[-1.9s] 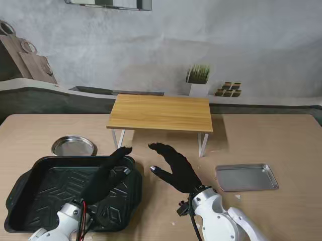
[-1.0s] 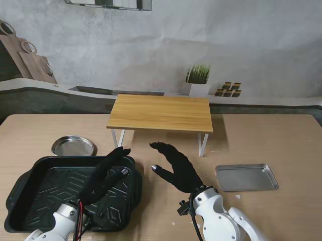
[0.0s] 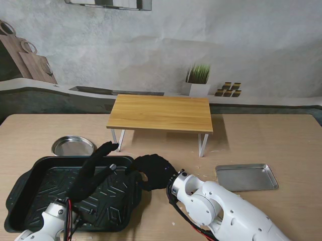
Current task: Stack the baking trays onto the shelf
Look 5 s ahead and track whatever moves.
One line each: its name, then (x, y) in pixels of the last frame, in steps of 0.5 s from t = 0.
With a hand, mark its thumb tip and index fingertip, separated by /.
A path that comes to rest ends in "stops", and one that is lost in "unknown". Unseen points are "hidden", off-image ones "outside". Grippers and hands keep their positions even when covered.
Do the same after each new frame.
large black baking tray: (74, 193) (74, 193) (79, 193) (98, 195) (124, 197) (138, 198) (142, 198) stops
right robot hand: (140, 184)/(126, 172) (142, 185)/(126, 180) (145, 185)/(132, 183) (164, 186)/(149, 185) (189, 186)/(175, 183) (202, 186)/(189, 182) (206, 187)/(194, 181) (207, 189)/(191, 176) (215, 191)/(203, 174) (237, 196)/(229, 178) (250, 186)/(244, 168)

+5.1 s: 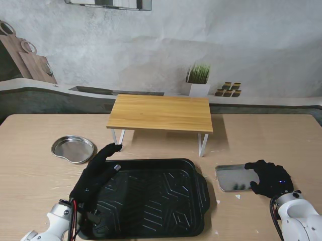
right robot hand: (252, 184)/(246, 166) (250, 173)/(245, 157) (247, 174)/(243, 158) (245, 173)/(243, 161) (245, 172)/(242, 163) (245, 172)/(242, 163) (246, 173)/(241, 164) (249, 172)/(244, 165) (255, 172)/(251, 165) (260, 169)/(257, 162) (256, 166)/(253, 158)

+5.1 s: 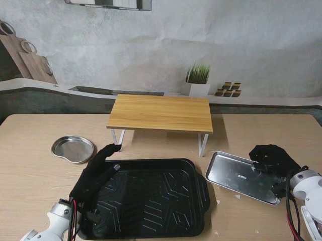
small rectangular steel tray: (245, 178) (207, 178) (175, 176) (152, 177) (142, 184) (141, 192) (144, 194) (147, 194) stops
left robot hand: (118, 167)/(121, 147) (115, 166)/(118, 146) (110, 166)/(114, 145) (108, 165)/(112, 144) (107, 164)/(111, 143) (107, 164)/(110, 143) (106, 164)/(110, 143) (106, 164)/(110, 143) (107, 165)/(111, 143) (111, 166)/(114, 145) (115, 167)/(118, 147)
right robot hand: (255, 166)/(252, 158) (216, 164)/(213, 156) (183, 162)/(179, 154) (158, 164)/(154, 157) (148, 170)/(145, 163) (147, 178)/(143, 169) (149, 180)/(141, 168) (146, 179)/(139, 163) (146, 175)/(141, 156) (149, 169)/(146, 149) (152, 166)/(151, 142)

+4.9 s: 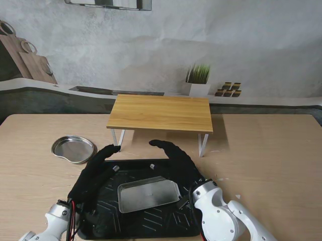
kidney-shaped steel tray: (73, 149) (73, 149) (73, 149) (73, 149) (73, 149) (73, 149) (73, 148) (73, 147) (70, 147) (72, 147) (66, 144)
left robot hand: (117, 168)/(120, 148) (107, 163)/(108, 144) (80, 158)/(81, 141) (74, 161)/(81, 147) (69, 165)/(79, 152) (70, 167)/(79, 159) (74, 163)/(80, 157) (75, 160)/(80, 155) (74, 158)/(79, 153) (74, 158)/(79, 152) (68, 155)/(74, 148)
right robot hand: (151, 166)/(150, 143) (156, 164)/(154, 139) (159, 160)/(158, 135) (162, 158)/(161, 134) (162, 158)/(161, 134) (163, 157)/(161, 134) (164, 156)/(162, 135) stops

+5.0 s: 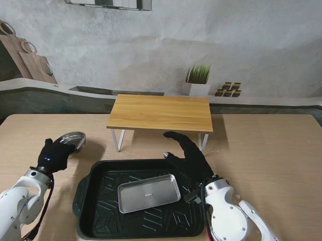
kidney-shaped steel tray: (66, 144) (63, 151) (72, 164) (89, 172) (115, 176) (131, 183) (136, 190) (142, 192) (150, 192) (156, 192) (156, 192)
left robot hand: (68, 155)/(74, 148) (63, 163)/(69, 155) (70, 177)/(77, 171) (88, 186)/(96, 178) (115, 191)/(123, 183) (131, 198)/(138, 191) (139, 204)/(147, 196) (145, 208)/(151, 199) (150, 212)/(155, 202) (146, 206)/(146, 192) (124, 190)/(126, 169)
right robot hand: (165, 155)/(164, 134) (166, 155)/(165, 135) (167, 155)/(165, 135) (169, 154)/(168, 134) (173, 152)/(172, 131) (175, 151)/(175, 131) (176, 150)/(175, 130) (176, 150)/(176, 130) (177, 150)/(177, 130) (177, 152)/(178, 132) (177, 159)/(178, 141)

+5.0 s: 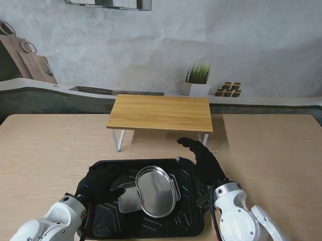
large black baking tray: (142, 198) (142, 198) (142, 198) (142, 198) (142, 198) (142, 198) (142, 199) (141, 203) stops
left robot hand: (124, 190)/(126, 169) (96, 179)/(97, 158) (87, 176)/(82, 158) (89, 184)/(81, 166) (94, 184)/(85, 168) (95, 186)/(84, 176) (94, 187)/(85, 179) (92, 187)/(85, 176) (92, 186)/(86, 174) (90, 192)/(81, 181) (88, 199)/(75, 189)
right robot hand: (177, 159)/(178, 141) (191, 167)/(192, 150) (203, 173)/(204, 157) (203, 178)/(210, 163) (201, 184)/(210, 174) (198, 190)/(207, 181) (196, 192)/(206, 179) (197, 194)/(204, 180) stops

